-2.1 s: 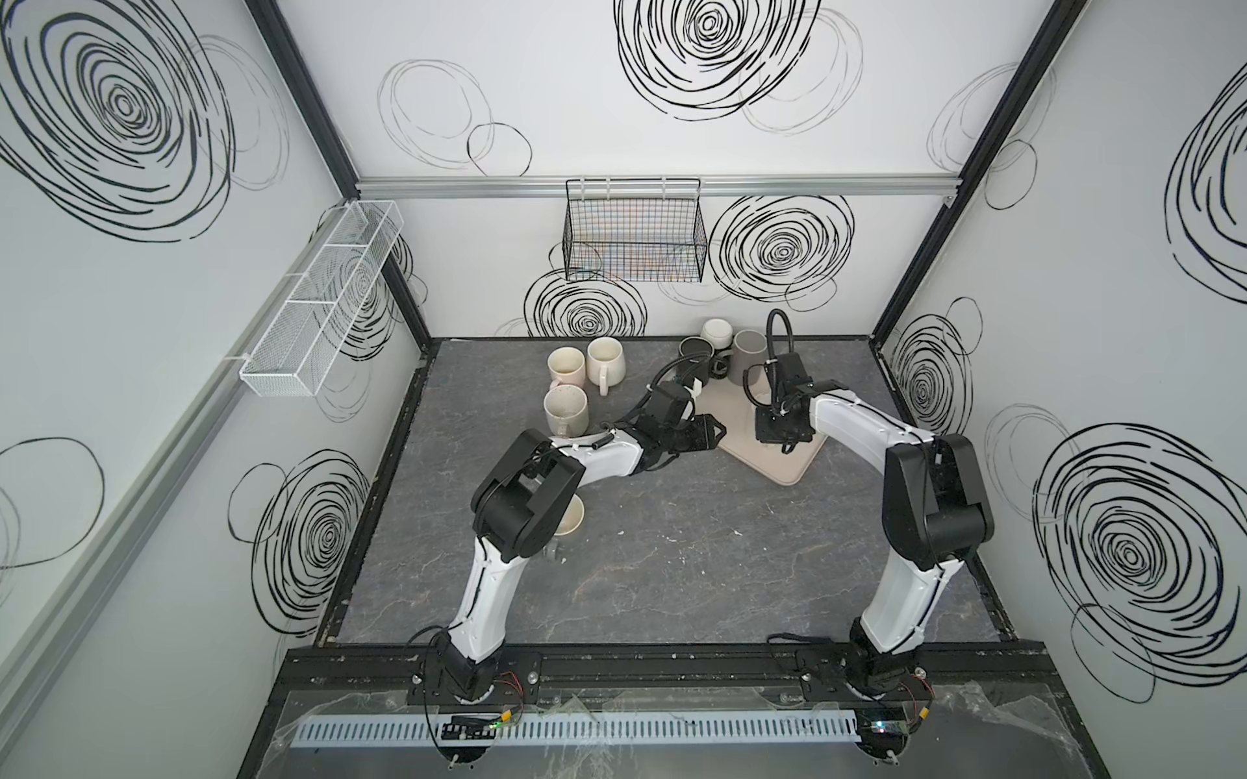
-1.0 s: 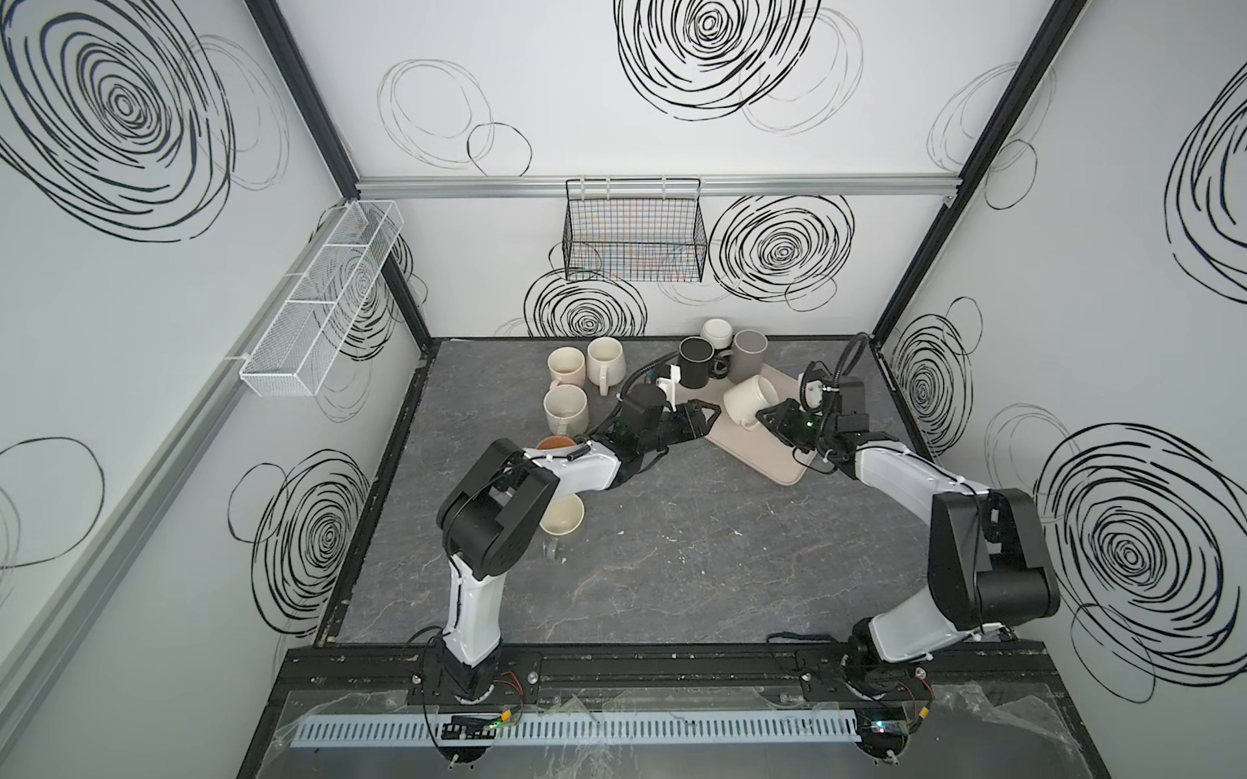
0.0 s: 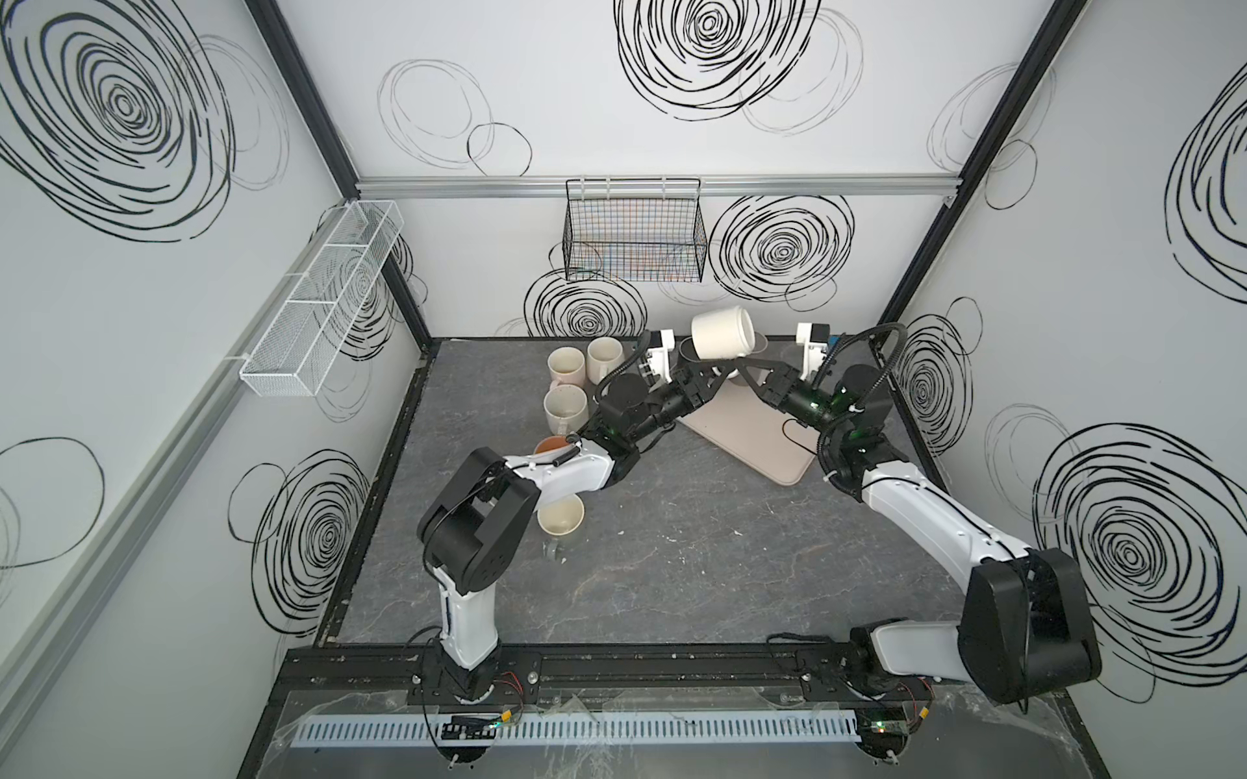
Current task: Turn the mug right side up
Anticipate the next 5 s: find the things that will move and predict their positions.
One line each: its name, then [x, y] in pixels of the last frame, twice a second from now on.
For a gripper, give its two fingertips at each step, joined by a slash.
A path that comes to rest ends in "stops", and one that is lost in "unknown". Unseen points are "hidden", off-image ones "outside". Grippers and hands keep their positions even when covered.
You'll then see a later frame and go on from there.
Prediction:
white mug with red interior: [723, 335] [725, 325] [692, 343] [656, 362] [622, 386] [612, 399] [608, 403] [607, 403] [608, 403] hidden hidden
robot's left gripper: [723, 370]/[731, 363] [724, 359]/[725, 357] [714, 366]/[717, 364] [649, 403]/[654, 401] [613, 411]/[619, 411] [608, 420]/[614, 420] [603, 427]/[609, 427] [597, 422]/[611, 423] [598, 405]/[615, 405] [613, 391]/[631, 391] [618, 390]/[637, 390]
robot's right gripper: [736, 362]/[738, 363] [738, 356]/[739, 357] [734, 363]/[740, 366] [734, 378]/[744, 382] [729, 388]/[739, 393] [731, 384]/[741, 391] [728, 386]/[737, 392] [728, 388]/[738, 394] [731, 367]/[744, 371] [719, 348]/[732, 351] [707, 347]/[721, 348]

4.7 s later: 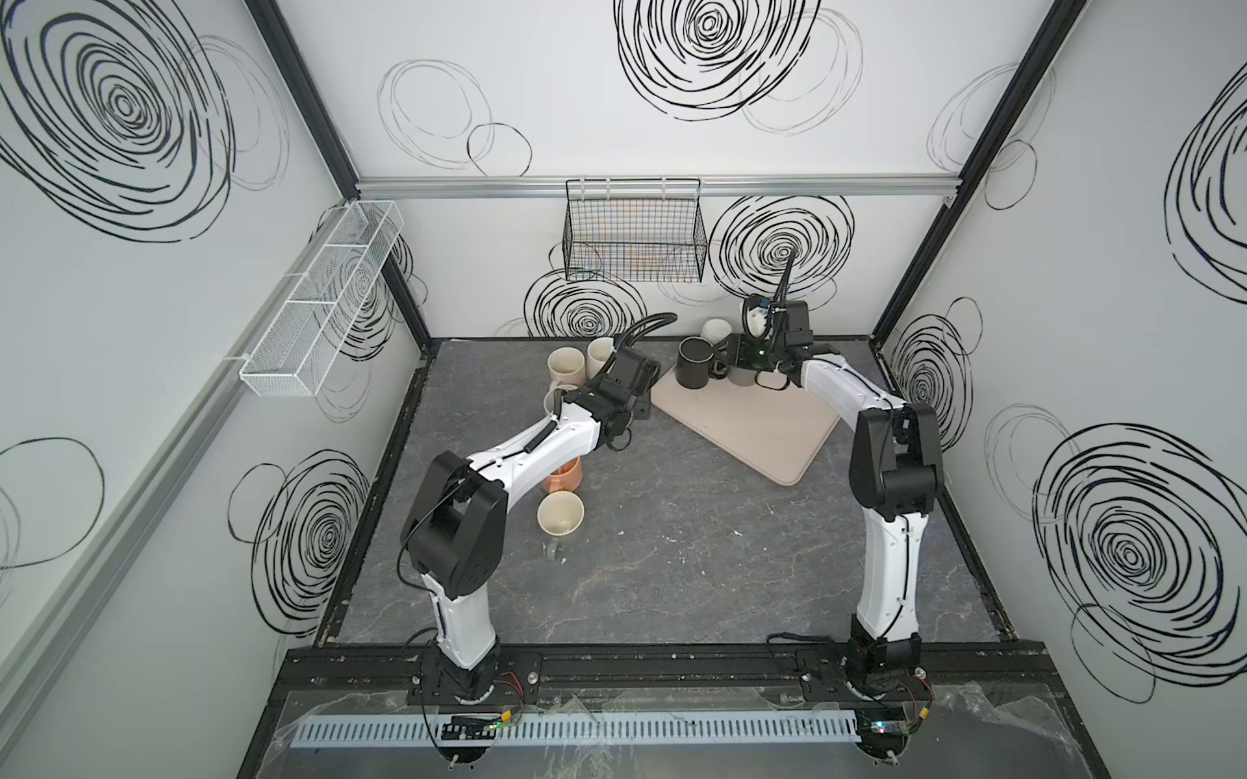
robot's right gripper: [714, 348]/[728, 350] [701, 356]/[715, 357] [695, 373]/[709, 373] [704, 354]/[719, 354] [702, 353]/[718, 352] [697, 359]/[713, 358] [698, 367]/[714, 367] [705, 365]/[723, 361] [694, 371]/[709, 365] [691, 377]/[709, 370] [700, 376]/[718, 369]

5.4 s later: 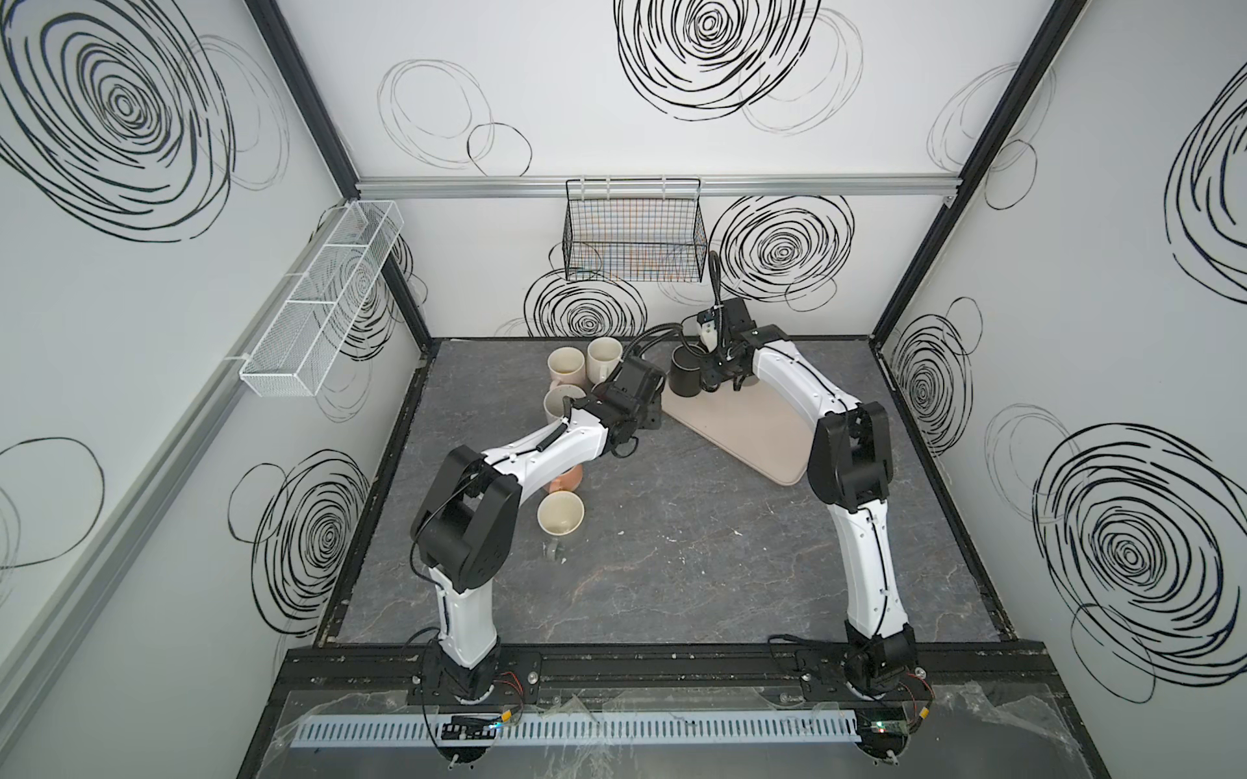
black mug: [688, 370] [688, 368] [692, 374] [711, 384] [715, 356] [701, 337] [680, 349] [675, 362] [654, 402] [639, 413] [625, 425]
robot's left gripper: [632, 403]/[652, 403] [630, 402]/[650, 402] [633, 404]/[655, 405] [649, 404]/[671, 406] [653, 404]/[676, 404] [676, 387]/[691, 388] [684, 383]/[689, 382] [684, 389]/[686, 389] [644, 434]/[650, 434] [625, 453]/[631, 454] [614, 452]/[620, 453]
robot's right gripper: [706, 372]/[724, 365] [708, 376]/[717, 371] [714, 385]/[719, 383] [736, 400]/[742, 399] [741, 375]/[746, 375] [714, 371]/[717, 371] [694, 384]/[696, 384] [693, 386]/[700, 385] [702, 387]/[714, 384] [711, 389]/[724, 388] [718, 392]/[731, 391]

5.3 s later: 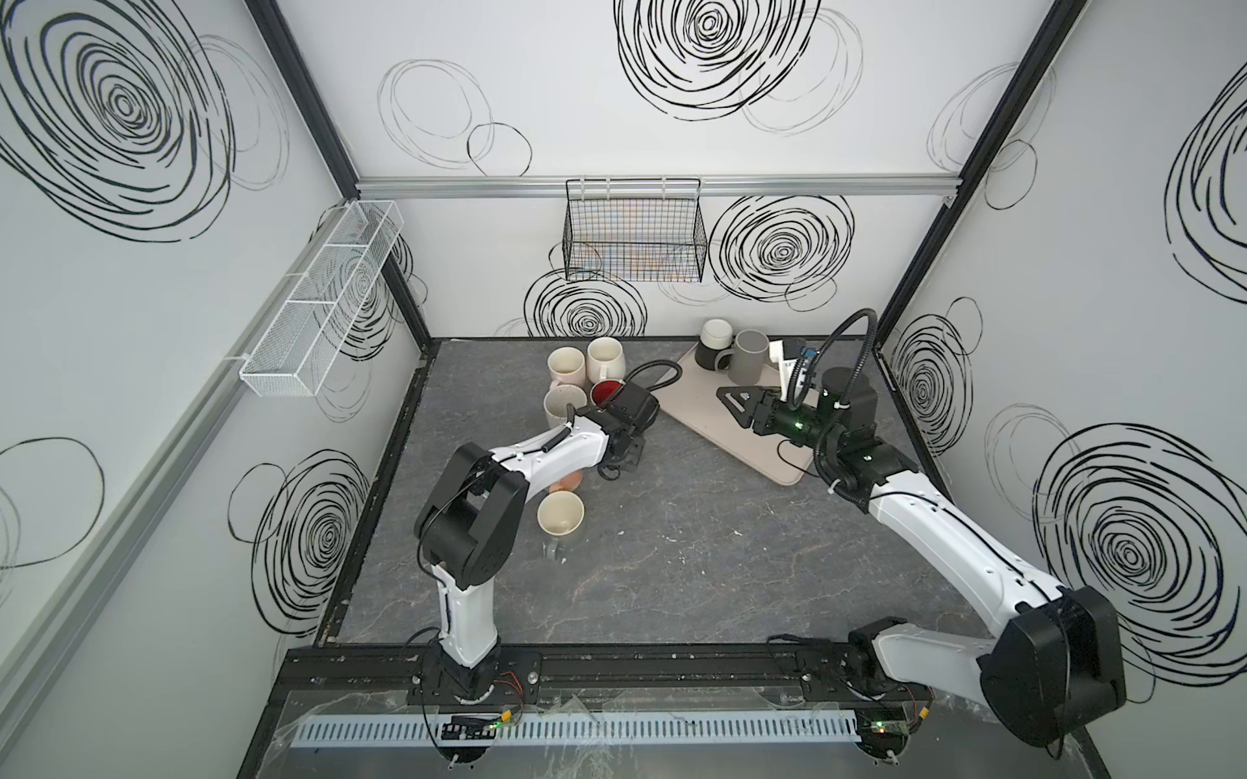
gray mug: [746, 356] [746, 356] [746, 356] [746, 356] [746, 356] [744, 356] [733, 376] [721, 400] [719, 405] stops
robot's left gripper: [612, 451]/[618, 453] [600, 458]/[607, 461] [592, 449]/[608, 455] [601, 411]/[620, 416] [632, 399]/[651, 403] [644, 401]/[662, 406] [650, 400]/[668, 404] [670, 397]/[688, 401] [687, 373]/[701, 375] [691, 384]/[703, 384] [694, 401]/[705, 401]
robot's right gripper: [719, 391]/[732, 391] [717, 394]/[730, 394] [740, 386]/[755, 390] [773, 347]/[791, 354] [769, 329]/[785, 337] [750, 325]/[761, 331] [743, 349]/[750, 351] [731, 380]/[740, 381] [743, 381]/[756, 384] [716, 446]/[729, 448] [722, 430]/[734, 433]

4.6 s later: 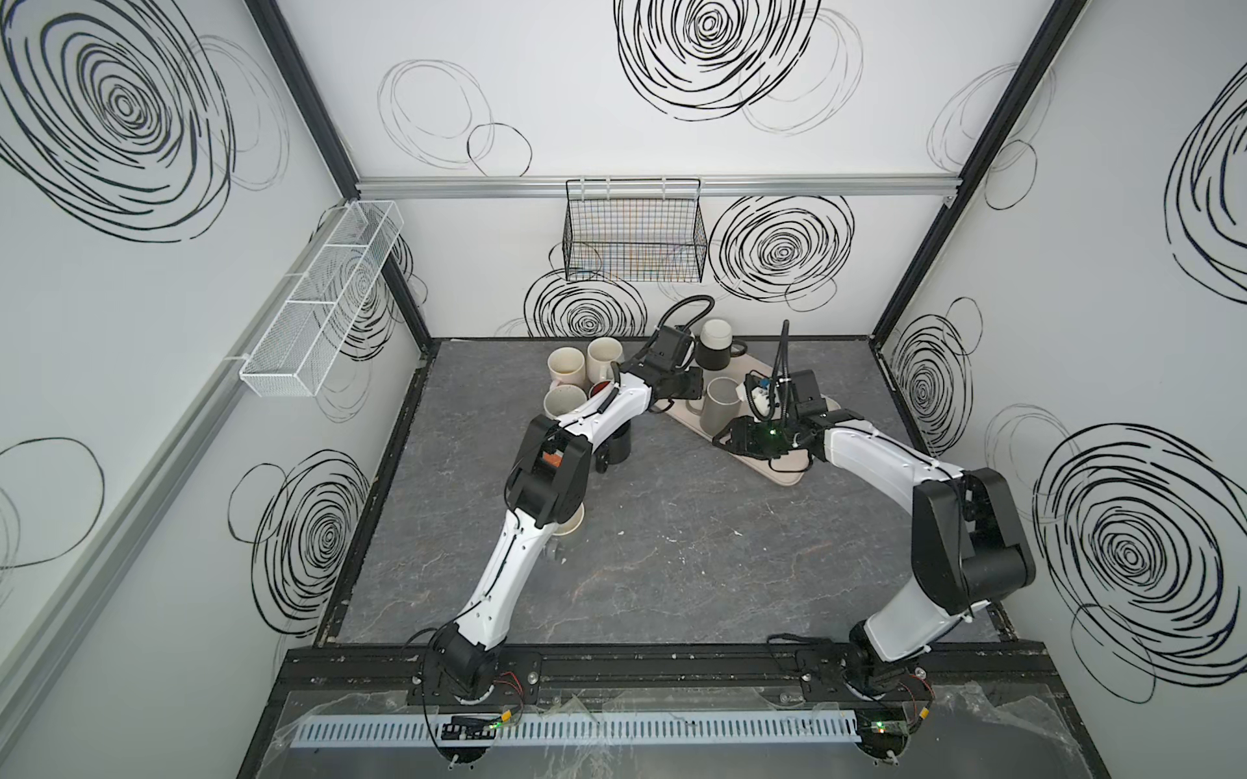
gray mug: [719, 405] [725, 411] [735, 413] [738, 413] [742, 409] [748, 397] [754, 386] [748, 340] [719, 324] [693, 326] [687, 327]
robot's left gripper: [692, 384]/[704, 385] [695, 414]/[706, 415] [714, 446]/[726, 448] [675, 437]/[688, 438] [665, 437]/[678, 438] [663, 433]/[677, 434] [659, 408]/[679, 411] [648, 387]/[672, 390] [664, 370]/[681, 374] [677, 368]/[687, 371] [681, 363]/[684, 364]
robot's right gripper: [715, 441]/[727, 444] [729, 428]/[742, 431] [736, 418]/[757, 424] [723, 423]/[750, 427] [740, 422]/[751, 423] [745, 422]/[750, 422] [759, 405]/[763, 406] [753, 364]/[756, 365] [729, 349]/[730, 349] [703, 356]/[703, 356] [697, 360]/[697, 359]

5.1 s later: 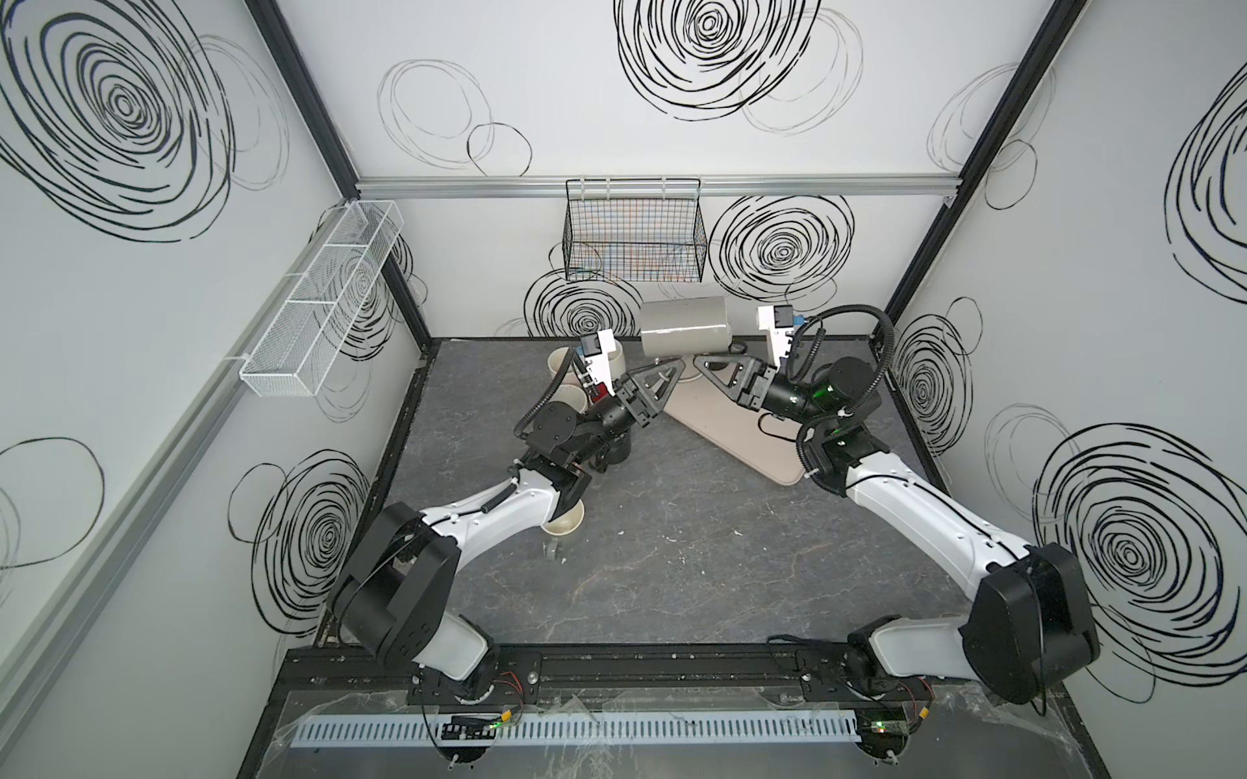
gray mug: [686, 327] [690, 329] [690, 339] [678, 366] [665, 417] [646, 454] [633, 462] [629, 464] stops
robot's left gripper: [681, 363]/[684, 364] [684, 364]/[686, 364] [684, 372]/[686, 372] [679, 409]/[683, 410] [654, 460]/[659, 462] [631, 477]/[636, 479] [616, 482]/[621, 484] [610, 481]/[615, 483] [601, 482]/[608, 485] [587, 466]/[607, 475] [590, 428]/[613, 437]
robot's right gripper: [696, 359]/[696, 359] [696, 361]/[697, 360] [703, 369]/[709, 367] [727, 359]/[740, 356] [740, 359]/[756, 358] [748, 361]/[764, 361] [748, 363]/[764, 364] [749, 363]/[765, 364] [750, 364]/[765, 366] [744, 368]/[763, 375] [749, 328]/[770, 337]

